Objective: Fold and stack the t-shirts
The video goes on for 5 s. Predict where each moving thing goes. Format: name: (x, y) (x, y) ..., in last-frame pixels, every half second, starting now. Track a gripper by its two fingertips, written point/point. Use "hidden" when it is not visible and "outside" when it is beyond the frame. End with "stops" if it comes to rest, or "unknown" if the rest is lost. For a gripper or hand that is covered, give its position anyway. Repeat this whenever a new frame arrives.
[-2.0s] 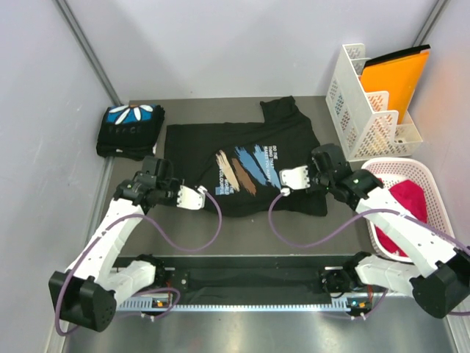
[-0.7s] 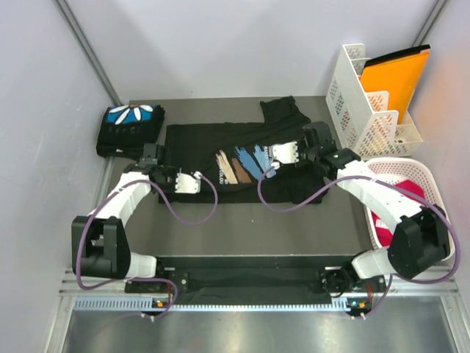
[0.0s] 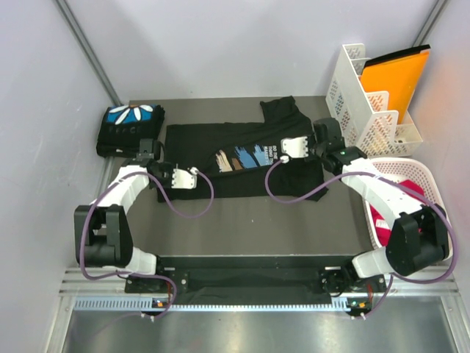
robot's left gripper: (164, 180)/(164, 180) (165, 174)/(165, 174) (165, 175)/(165, 175) (165, 174)/(165, 174) (167, 173)/(167, 173) (165, 163)/(165, 171) (159, 156)/(160, 168) (165, 186)/(163, 202) (167, 196)/(165, 211) (167, 198)/(165, 208) (165, 196)/(165, 196)
robot's right gripper: (325, 137)/(325, 137) (324, 140)/(324, 140) (322, 135)/(322, 135) (323, 131)/(323, 131) (321, 129)/(321, 129) (321, 137)/(320, 118) (322, 141)/(322, 121) (328, 185)/(327, 165) (320, 204)/(317, 185) (314, 202)/(311, 184) (313, 200)/(311, 182)

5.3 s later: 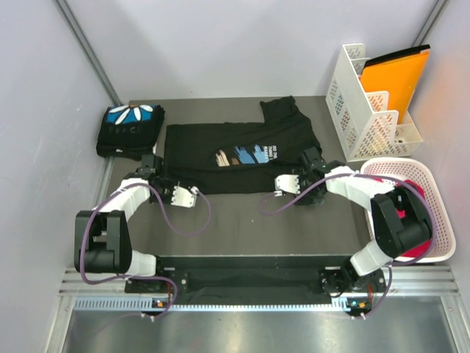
robot's left gripper: (165, 195)/(165, 195) (165, 190)/(163, 203) (166, 189)/(163, 202) (164, 194)/(164, 194) (159, 199)/(159, 199) (158, 201)/(158, 201) (154, 202)/(154, 202) stops
robot's right gripper: (315, 199)/(314, 180) (318, 198)/(317, 180) (318, 196)/(316, 177) (318, 195)/(317, 177) (319, 187)/(319, 183) (326, 178)/(326, 176) (335, 191)/(333, 180) (329, 195)/(329, 188) (323, 192)/(324, 185) (328, 193)/(328, 178) (312, 201)/(310, 186)

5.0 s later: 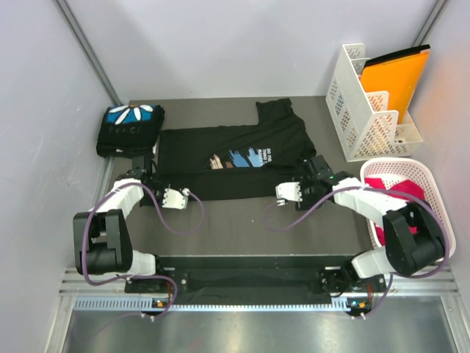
black t-shirt with brushstroke print: (239, 157) (239, 157) (240, 158) (243, 168) (244, 173) (245, 176) stops
robot's left gripper: (154, 200)/(154, 200) (154, 199)/(154, 199) (154, 199)/(154, 199) (154, 209)/(154, 209) (153, 220)/(153, 220) (149, 180)/(149, 198) (163, 146)/(167, 159) (159, 149)/(164, 159) stops
robot's right gripper: (312, 201)/(310, 186) (303, 193)/(302, 180) (303, 188)/(303, 188) (311, 202)/(311, 202) (313, 217)/(309, 210) (307, 202)/(304, 179) (296, 164)/(297, 151) (302, 194)/(301, 181) (297, 192)/(296, 179) (297, 188)/(297, 184) (297, 183)/(297, 182)

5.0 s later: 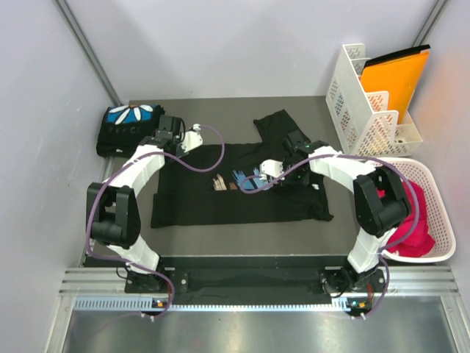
robot's left gripper: (158, 149)/(163, 158) (159, 148)/(163, 158) (160, 150)/(164, 159) (162, 151)/(167, 160) (164, 149)/(168, 158) (165, 147)/(170, 156) (163, 147)/(168, 156) (151, 140)/(159, 146) (155, 142)/(163, 147) stops
robot's right gripper: (297, 183)/(297, 182) (292, 170)/(292, 169) (283, 168)/(283, 167) (278, 160)/(278, 160) (272, 163)/(270, 153) (274, 150)/(275, 141) (280, 171)/(281, 165) (278, 166)/(280, 160) stops

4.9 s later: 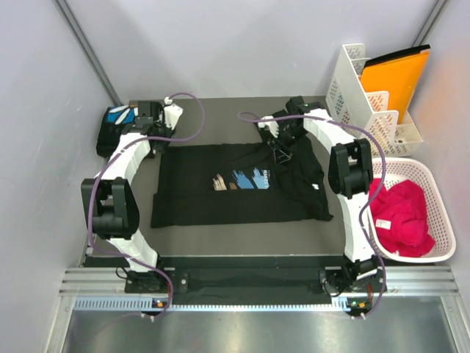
robot's right gripper: (277, 163)/(278, 159) (276, 167)/(277, 162) (274, 168)/(274, 166) (270, 170)/(270, 165) (267, 163)/(267, 159) (268, 165)/(269, 160) (269, 165)/(269, 161) (269, 166)/(270, 164) (269, 164)/(269, 164) (264, 166)/(264, 166) (261, 159)/(261, 159)

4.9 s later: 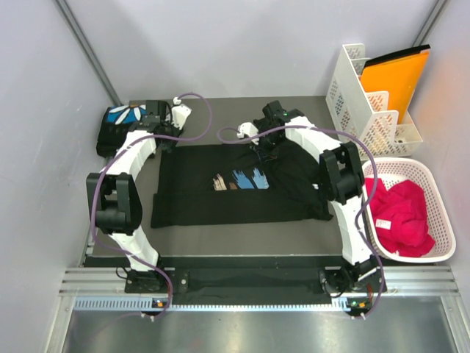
robot's left gripper: (166, 142)/(173, 146) (166, 142)/(174, 146) (169, 142)/(172, 144) (173, 141)/(173, 141) (175, 142)/(175, 142) (176, 143)/(176, 143) (178, 139)/(178, 139) (193, 145)/(194, 147) (232, 139)/(239, 147) (257, 152)/(262, 158) (262, 155)/(267, 161)
robot's right gripper: (261, 161)/(261, 161) (259, 158)/(261, 150) (270, 144)/(270, 144) (279, 165)/(279, 165) (277, 168)/(277, 168) (279, 153)/(279, 153) (282, 142)/(284, 139) (293, 149)/(297, 143) (292, 161)/(295, 157) (296, 159)/(299, 156) (295, 150)/(298, 146)

